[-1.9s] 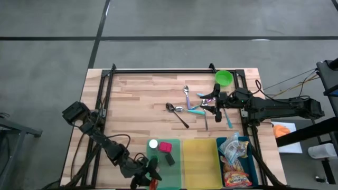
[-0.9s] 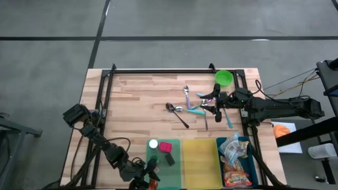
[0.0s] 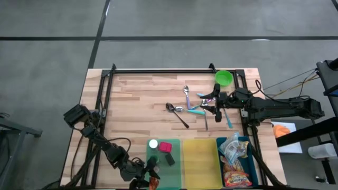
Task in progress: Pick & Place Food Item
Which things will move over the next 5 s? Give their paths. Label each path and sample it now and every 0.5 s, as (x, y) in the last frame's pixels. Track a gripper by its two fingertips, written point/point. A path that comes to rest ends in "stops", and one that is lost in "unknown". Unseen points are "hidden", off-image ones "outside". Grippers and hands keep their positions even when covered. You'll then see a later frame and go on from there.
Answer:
orange snack packet: (153, 183) (153, 183) (154, 183) (154, 183) (154, 183) (161, 182) (164, 177) stops
robot's left gripper: (154, 187)/(159, 180) (154, 187)/(159, 180) (154, 187)/(160, 180) (155, 186)/(160, 179) (155, 186)/(160, 179) (153, 187)/(161, 177) (153, 187)/(162, 176) outside/(162, 184) outside (148, 175)/(143, 186) (146, 158)/(143, 170)

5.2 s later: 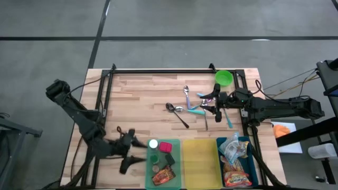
robot's left gripper: (149, 149)/(147, 161) (151, 113)/(154, 124) (152, 107)/(156, 117) (147, 93)/(153, 102) (137, 87)/(142, 96) (130, 91)/(133, 101) (130, 95)/(133, 105) (132, 102)/(133, 112) stops

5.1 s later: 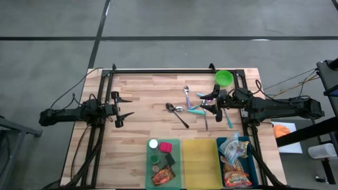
robot's right gripper: (200, 106)/(200, 99) (197, 105)/(196, 99) (183, 107)/(184, 101) (175, 110)/(178, 105) (175, 114)/(179, 109) (174, 116)/(178, 111) (174, 118)/(178, 113) (174, 119)/(179, 114) (174, 119)/(179, 115) (177, 117)/(179, 116) (178, 117)/(178, 117)

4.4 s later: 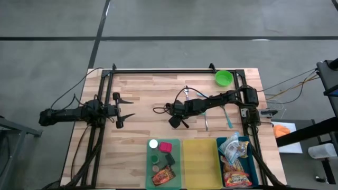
black metal spoon: (176, 115) (176, 114) (175, 114) (175, 111) (184, 121) (192, 137) (201, 154) (202, 156) stops
robot's right gripper: (177, 118)/(179, 116) (178, 117)/(178, 117) (176, 116)/(176, 115) (176, 114)/(176, 113) (185, 124)/(185, 123) (196, 141)/(196, 141) (201, 157)/(201, 157) (203, 161)/(203, 161) (203, 160)/(204, 160) (203, 160)/(203, 160) (200, 161)/(204, 159)

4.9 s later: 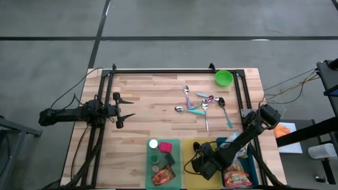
robot's right gripper: (200, 160)/(204, 159) (199, 161)/(203, 159) (192, 153)/(195, 149) (187, 129)/(189, 124) (172, 117)/(172, 111) (181, 108)/(181, 103) (194, 110)/(195, 105) (194, 110)/(195, 105) (195, 104)/(196, 100) (189, 105)/(191, 102) (184, 109)/(186, 106)

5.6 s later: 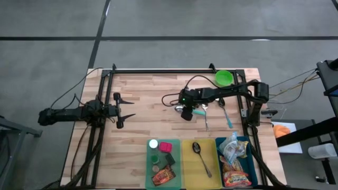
spoon with mint green handle: (190, 111) (190, 111) (189, 111) (189, 111) (189, 111) (189, 111) (189, 112) (189, 112) (188, 109) (192, 122) (198, 138)
robot's right gripper: (184, 111)/(185, 107) (183, 111)/(184, 108) (183, 113)/(184, 109) (182, 115)/(184, 109) (182, 115)/(183, 108) (182, 113)/(183, 110) (183, 111)/(183, 110) (183, 111)/(183, 111) (182, 110)/(182, 110) (180, 111)/(180, 111) (187, 129)/(188, 128)

